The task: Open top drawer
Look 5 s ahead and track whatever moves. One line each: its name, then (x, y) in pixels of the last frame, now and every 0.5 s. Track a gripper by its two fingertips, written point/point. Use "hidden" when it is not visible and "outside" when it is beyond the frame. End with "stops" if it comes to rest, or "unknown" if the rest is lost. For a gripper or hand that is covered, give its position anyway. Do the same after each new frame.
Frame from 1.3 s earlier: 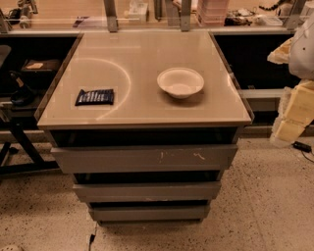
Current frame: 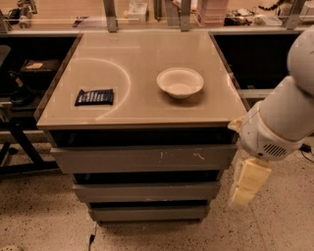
grey top drawer: (144, 151) (144, 151) (144, 151) (144, 151) (144, 151) (144, 151) (144, 151) (144, 151) (144, 151) (144, 154) (144, 158)
robot gripper with yellow fingers: (229, 126)/(235, 206) (219, 134)/(224, 211) (210, 143)/(212, 215) (202, 149)/(201, 217) (198, 147)/(195, 209) (200, 143)/(196, 201) (201, 141)/(197, 196) (201, 142)/(196, 195) (199, 146)/(195, 197) (201, 150)/(197, 200) (203, 154)/(200, 209)

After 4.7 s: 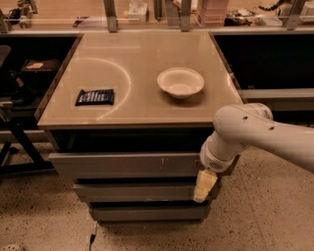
grey top drawer: (144, 154) (144, 159) (144, 164) (144, 171) (144, 171) (144, 172) (144, 174) (144, 176) (143, 180) (143, 185) (143, 188)
robot gripper with yellow fingers: (201, 151)/(198, 201) (204, 156)/(201, 213) (210, 164)/(209, 229) (215, 174)/(215, 245) (214, 173)/(214, 243) (213, 177)/(213, 246) (212, 182)/(212, 249) (215, 187)/(218, 249) (226, 195)/(237, 249) (240, 203)/(252, 249) (252, 211)/(267, 249)

